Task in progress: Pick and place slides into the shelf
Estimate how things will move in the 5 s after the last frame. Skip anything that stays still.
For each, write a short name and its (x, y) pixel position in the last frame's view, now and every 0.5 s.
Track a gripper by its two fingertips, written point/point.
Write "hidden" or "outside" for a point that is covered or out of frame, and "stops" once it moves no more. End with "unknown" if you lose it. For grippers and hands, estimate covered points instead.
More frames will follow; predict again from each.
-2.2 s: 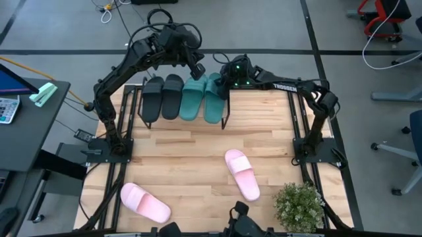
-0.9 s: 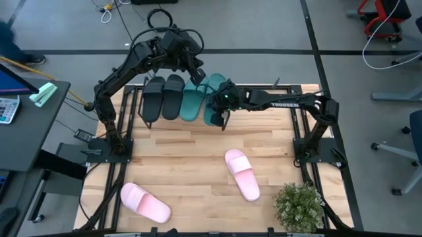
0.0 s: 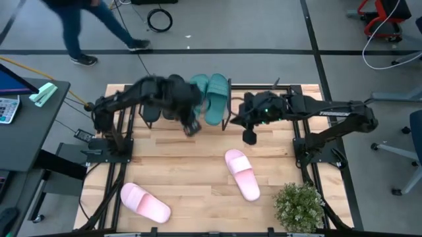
pink slide: (146, 203) (146, 203) (146, 203) (146, 202) (146, 201) (147, 197) (153, 179) (160, 160) (163, 150) (165, 144) (164, 146)
robot's left gripper: (194, 119)/(195, 119) (175, 173)/(175, 174) (160, 210)/(163, 212) (141, 206)/(145, 207) (136, 204)/(139, 205) (129, 196)/(132, 197) (134, 192)/(135, 192) (163, 154)/(163, 154) (162, 137)/(162, 138) (160, 133)/(161, 134) (165, 136)/(168, 141)
robot's right gripper: (230, 122)/(230, 122) (234, 151)/(233, 148) (235, 162)/(232, 155) (231, 157)/(228, 150) (230, 155)/(228, 149) (230, 155)/(228, 149) (229, 155)/(227, 149) stops

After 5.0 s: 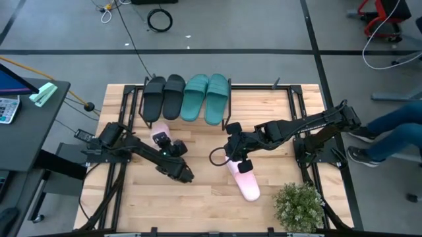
pink slide: (164, 146) (164, 146) (164, 146) (164, 146) (164, 144) (164, 137) (164, 137) (164, 137) (164, 137) (165, 136) (166, 133)
robot's left gripper: (165, 136)/(168, 141) (169, 166)/(172, 170) (169, 180)/(169, 180) (161, 171)/(162, 171) (151, 159)/(151, 159) (159, 146)/(159, 146) (157, 148)/(157, 148) (162, 153)/(163, 153) (164, 160)/(165, 161) (165, 163)/(165, 164) (164, 164)/(165, 165)
robot's right gripper: (226, 155)/(224, 148) (226, 155)/(224, 148) (226, 155)/(224, 148) (226, 155)/(224, 148) (226, 155)/(224, 148) (224, 155)/(222, 148) (221, 165)/(218, 158) (197, 159)/(196, 153) (184, 164)/(182, 159) (179, 159)/(177, 153) (178, 157)/(177, 154)

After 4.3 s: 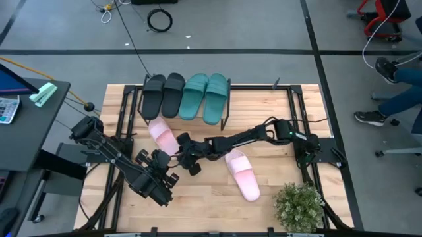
pink slide: (164, 137) (166, 134) (167, 131) (168, 128) (169, 118) (169, 117) (169, 117) (169, 117) (169, 115) stops
robot's left gripper: (165, 161)/(166, 162) (164, 164)/(165, 165) (165, 165)/(165, 165) (166, 165)/(166, 166) (166, 165)/(166, 166) (167, 167)/(168, 167) (167, 161)/(167, 161) (176, 156)/(176, 156) (181, 141)/(181, 141) (173, 137)/(174, 137) (176, 137)/(176, 137)
robot's right gripper: (177, 160)/(175, 154) (178, 158)/(176, 152) (175, 159)/(175, 158) (170, 144)/(170, 143) (169, 135)/(169, 132) (168, 149)/(168, 141) (193, 164)/(193, 163) (217, 154)/(217, 154) (225, 152)/(225, 151) (236, 148)/(236, 148) (251, 160)/(251, 160)

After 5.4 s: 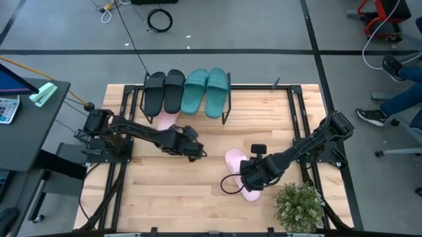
pink slide: (242, 174) (241, 174) (228, 176) (215, 178) (202, 156) (189, 143) (188, 138) (191, 134) stops
robot's left gripper: (189, 140)/(189, 140) (199, 139)/(199, 139) (197, 139)/(197, 140) (184, 143)/(184, 143) (180, 139)/(180, 139) (182, 139)/(182, 140) (179, 140)/(179, 141) (179, 140)/(179, 141) (179, 141)/(179, 142) (178, 145)/(178, 145) (178, 145)/(178, 145)
robot's right gripper: (250, 166)/(250, 164) (245, 171)/(245, 164) (241, 167)/(241, 161) (214, 164)/(214, 163) (202, 138)/(202, 137) (188, 132)/(188, 132) (191, 125)/(191, 124) (193, 122)/(194, 120) (190, 132)/(192, 127) (193, 156)/(194, 155) (199, 160)/(199, 160)

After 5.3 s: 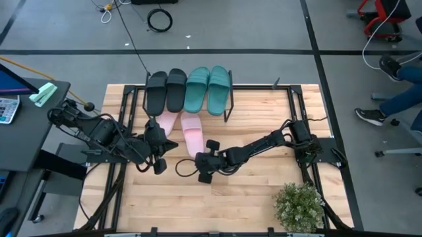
pink slide: (192, 134) (191, 128) (191, 124) (190, 124) (190, 123) (190, 119) (190, 113) stops
robot's left gripper: (178, 145)/(178, 145) (178, 145)/(178, 145) (178, 144)/(178, 145) (178, 144)/(178, 145) (178, 144)/(178, 145) (179, 145)/(179, 145) (178, 144)/(178, 145) (177, 143)/(178, 145) (154, 133)/(155, 134) (165, 169)/(165, 170) (158, 151)/(158, 152)
robot's right gripper: (199, 160)/(199, 160) (196, 150)/(196, 150) (194, 149)/(194, 149) (194, 148)/(194, 148) (194, 148)/(194, 148) (191, 141)/(191, 141) (190, 148)/(190, 148) (203, 169)/(203, 168) (252, 159)/(251, 159) (261, 160)/(261, 160) (273, 155)/(272, 155)

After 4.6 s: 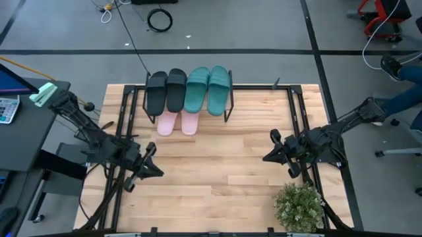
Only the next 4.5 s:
robot's left gripper: (164, 174)/(163, 176) (160, 148)/(160, 150) (165, 145)/(165, 146) (161, 145)/(161, 146) (162, 145)/(162, 147) (164, 147)/(164, 149) (166, 149)/(165, 151) (166, 149)/(166, 150) (166, 149)/(166, 150) (168, 152)/(168, 153)
robot's right gripper: (263, 160)/(262, 160) (272, 153)/(272, 152) (274, 148)/(274, 147) (274, 146)/(273, 145) (270, 150)/(270, 149) stops

